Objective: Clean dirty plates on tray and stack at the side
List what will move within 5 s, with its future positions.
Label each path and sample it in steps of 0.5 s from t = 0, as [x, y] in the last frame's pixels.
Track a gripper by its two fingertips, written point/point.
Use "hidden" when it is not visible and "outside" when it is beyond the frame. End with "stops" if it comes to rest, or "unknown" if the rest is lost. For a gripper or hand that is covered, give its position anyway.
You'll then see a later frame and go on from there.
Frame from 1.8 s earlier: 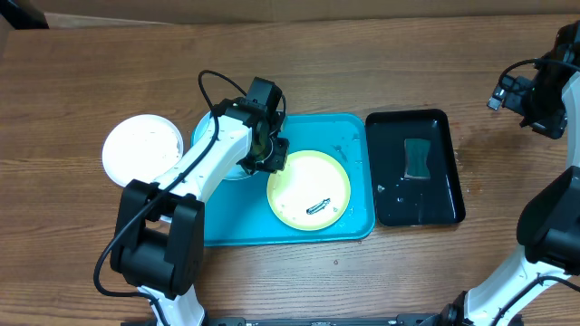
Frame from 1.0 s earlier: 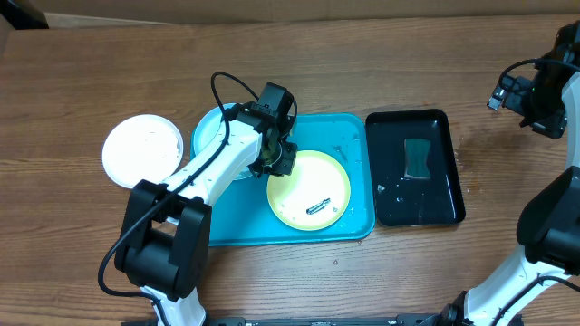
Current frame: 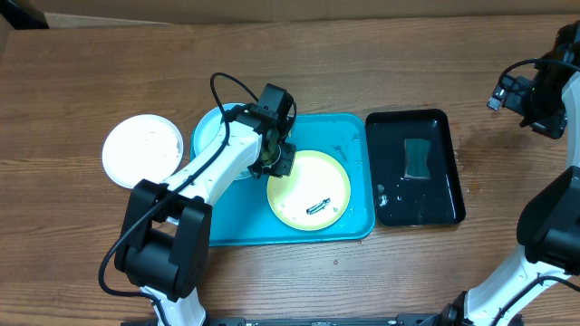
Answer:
yellow plate: [308, 190] [308, 190] [308, 190] [314, 191] [317, 189] [314, 184] stops
robot's left gripper: [274, 169]/[281, 170] [272, 172]/[278, 173] [271, 176]/[276, 177] [274, 187]/[274, 187] [276, 187]/[279, 187] [270, 194]/[281, 191] [274, 190]/[274, 190] [275, 186]/[276, 186] [275, 182]/[280, 181] [270, 187]/[279, 186] [272, 177]/[275, 177]

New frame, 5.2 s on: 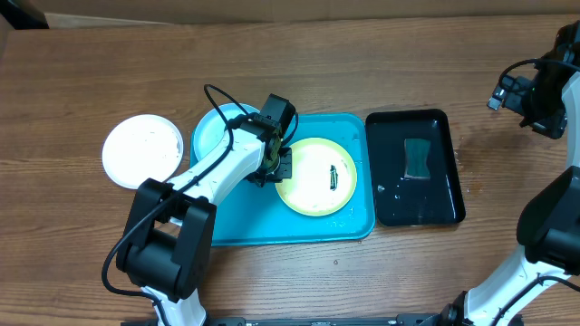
green sponge: [417, 158] [417, 158] [417, 158] [417, 158] [417, 158] [417, 158] [418, 158] [419, 159] [411, 157] [384, 150] [360, 147]
robot's right gripper: [491, 110]/[534, 130] [490, 110]/[533, 129] [461, 129]/[493, 148] [407, 160]/[436, 163] [408, 168]/[430, 168] [409, 164]/[427, 163] [420, 167]/[420, 167] [418, 163]/[418, 163] [416, 166]/[416, 166] [409, 146]/[410, 146] [345, 151]/[345, 151]

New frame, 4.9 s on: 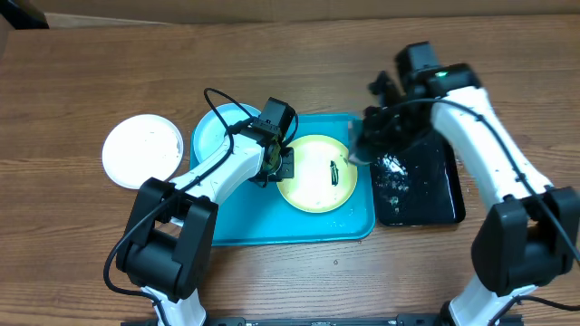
green sponge: [362, 145] [354, 156] [346, 168] [337, 175] [326, 172] [333, 163] [383, 141] [412, 161] [411, 164] stops
robot's right gripper: [357, 147]/[357, 147] [336, 158]/[337, 158] [342, 170]/[342, 170] [345, 177]/[345, 177] [331, 175]/[331, 175] [309, 179]/[309, 179] [393, 143]/[393, 143] [410, 169]/[414, 169] [409, 155]/[411, 155] [436, 127]/[437, 127] [495, 123]/[526, 148]

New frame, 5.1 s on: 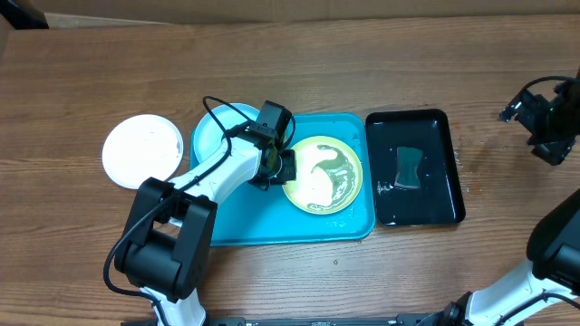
yellow plate: [322, 175] [324, 157] [340, 113] [393, 120] [435, 125] [429, 123] [375, 108] [287, 95] [142, 108] [117, 126] [102, 139]
robot's left gripper: [283, 178]/[283, 178] [283, 155]/[283, 155] [299, 113]/[299, 113] [360, 120]/[361, 120] [397, 116]/[398, 116] [395, 113]/[395, 114] [365, 123]/[365, 123] [227, 103]/[227, 103] [100, 151]/[100, 150] [83, 165]/[83, 165] [75, 173]/[75, 173]

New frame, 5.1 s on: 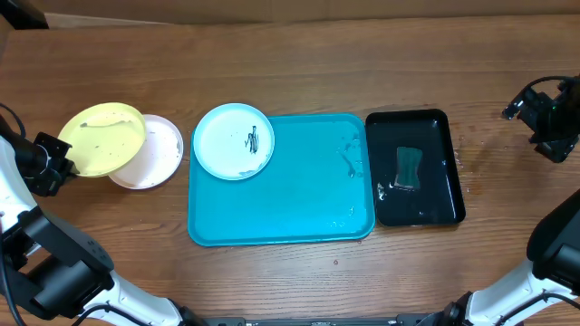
yellow plate: [101, 139] [101, 145] [111, 145] [135, 144] [142, 150] stops
light blue plate: [234, 141] [234, 141] [234, 141] [234, 141] [234, 141] [234, 141] [234, 141] [234, 141] [235, 141] [237, 141] [246, 145]
robot's left gripper: [75, 174]/[75, 174] [73, 178]/[73, 178] [84, 176]/[84, 176] [101, 172]/[101, 172] [111, 165]/[128, 143] [170, 137]/[188, 128] [180, 142]/[195, 136] [187, 152]/[198, 147] [194, 154]/[204, 150] [198, 153]/[202, 152] [204, 155]/[204, 155]

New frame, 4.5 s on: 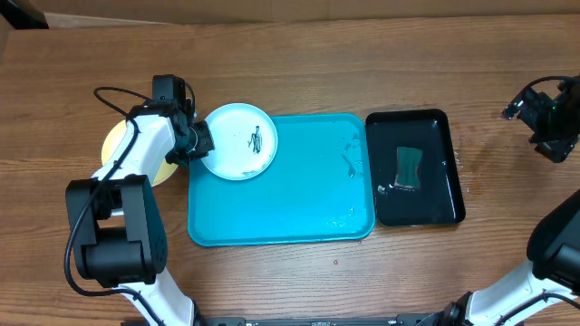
light blue plate: [237, 141] [246, 145] [260, 152] [283, 164] [305, 177] [307, 173] [308, 169] stops
robot's left gripper: [198, 153]/[202, 152] [204, 155]/[204, 155] [228, 166]/[228, 166] [262, 175]/[272, 174] [259, 166]/[268, 165] [264, 175]/[266, 174] [265, 170]/[270, 169] stops
robot's right gripper: [502, 119]/[537, 148] [502, 119]/[537, 148] [502, 119]/[537, 148] [502, 119]/[537, 148] [502, 119]/[537, 148] [502, 119]/[537, 148] [502, 119]/[537, 148] [492, 118]/[523, 148] [428, 134]/[461, 151] [395, 163]/[425, 166] [401, 168]/[421, 169]

